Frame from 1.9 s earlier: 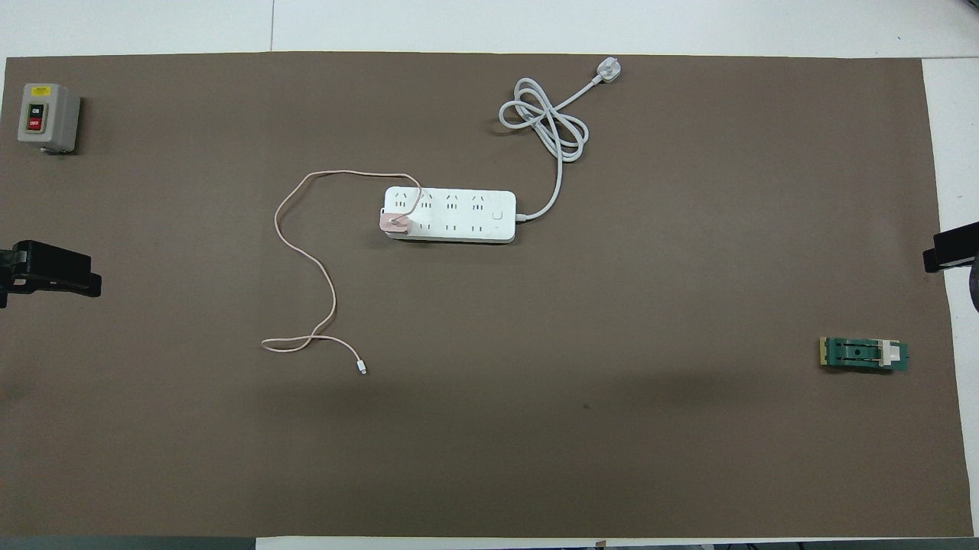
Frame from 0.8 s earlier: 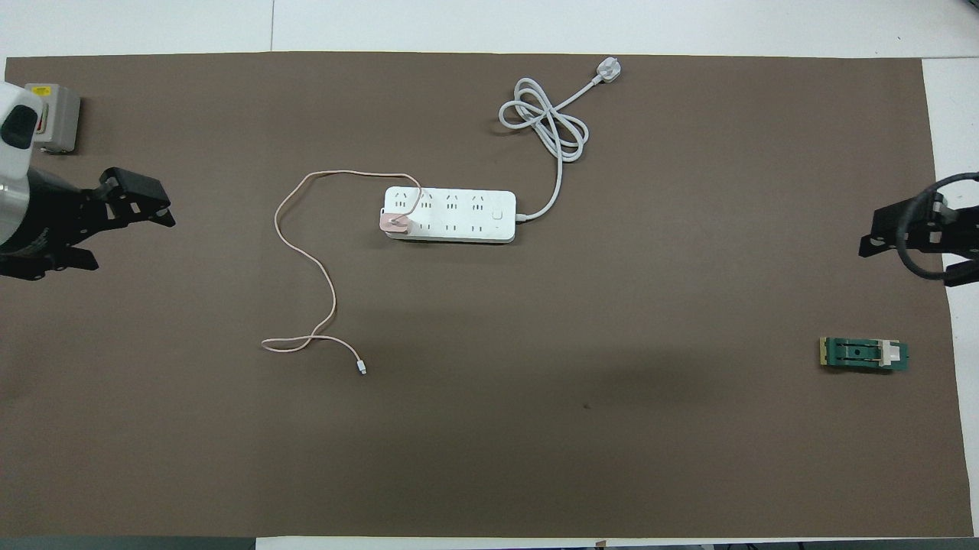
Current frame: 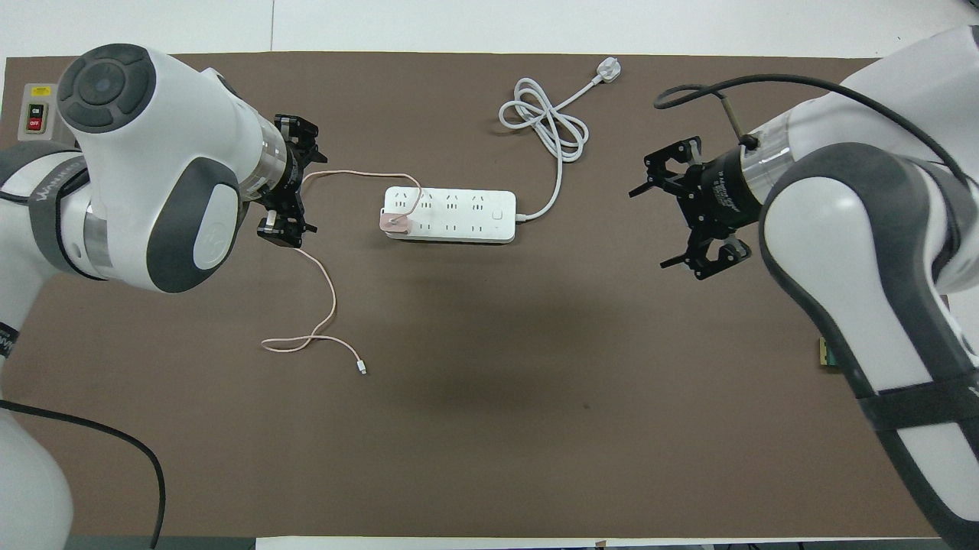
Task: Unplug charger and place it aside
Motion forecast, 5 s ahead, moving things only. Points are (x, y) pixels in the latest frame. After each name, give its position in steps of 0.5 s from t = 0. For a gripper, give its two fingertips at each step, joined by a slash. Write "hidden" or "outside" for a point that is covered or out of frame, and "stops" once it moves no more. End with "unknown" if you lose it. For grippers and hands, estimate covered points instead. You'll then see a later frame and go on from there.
robot's left gripper: (317, 161)/(307, 224) (356, 162)/(352, 219) (379, 168)/(379, 224) (383, 181)/(385, 235) (382, 186)/(385, 239) (393, 193)/(398, 245) (396, 202)/(400, 249) (393, 212)/(394, 234) (393, 213)/(394, 231) (393, 213)/(394, 231) (387, 207)/(387, 225)
robot's right gripper: (665, 259)/(636, 196) (555, 234)/(554, 173) (528, 224)/(526, 166) (503, 234)/(503, 179) (489, 240)/(487, 188) stops

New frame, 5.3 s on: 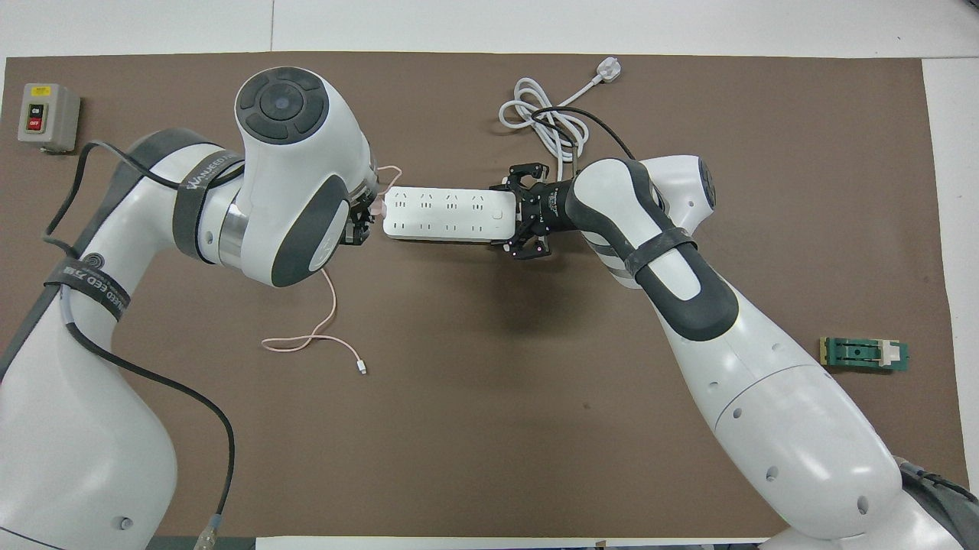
pink charger: (372, 209) (332, 221) (284, 257) (261, 318) (250, 353) (233, 348) (216, 337) (191, 340) (179, 342) stops
robot's left gripper: (366, 197)/(365, 217) (337, 207)/(325, 223) (300, 250)/(281, 258) (246, 312)/(225, 316) (275, 360)/(255, 361) (232, 332)/(214, 333) (225, 331)/(207, 331) (203, 330)/(155, 334) (168, 306)/(110, 313) (142, 289)/(79, 298) (67, 282)/outside
robot's right gripper: (493, 240)/(492, 192) (491, 242)/(489, 192) (486, 235)/(484, 182) (536, 215)/(532, 155) (635, 216)/(619, 150) (732, 221)/(683, 174) (886, 202)/(814, 195) (977, 241)/(893, 247) outside/(911, 276) outside/(894, 266) outside/(914, 273)

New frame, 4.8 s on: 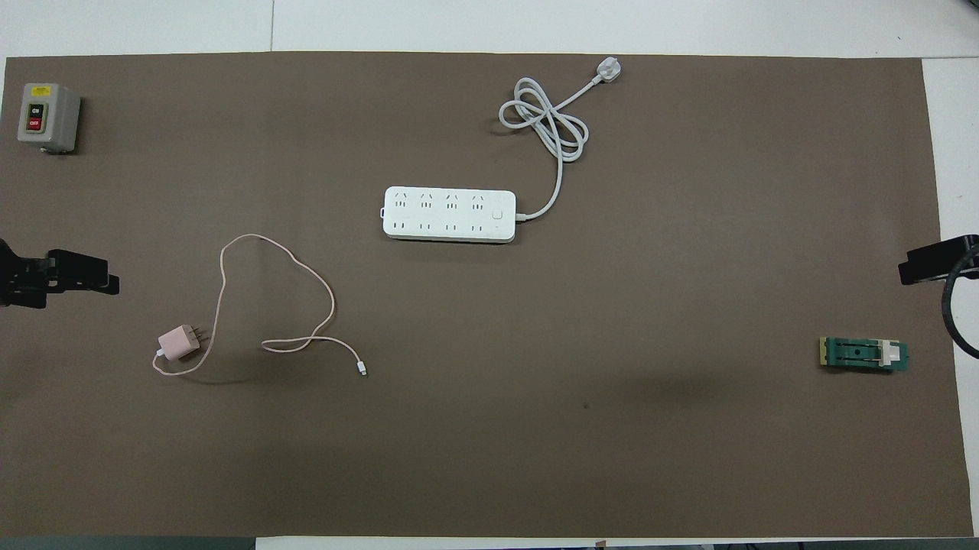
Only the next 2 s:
robot's left gripper: (111, 285)/(42, 299) (68, 262)/outside (122, 250)/(42, 254) (122, 249)/(42, 253) (138, 244)/(59, 248)

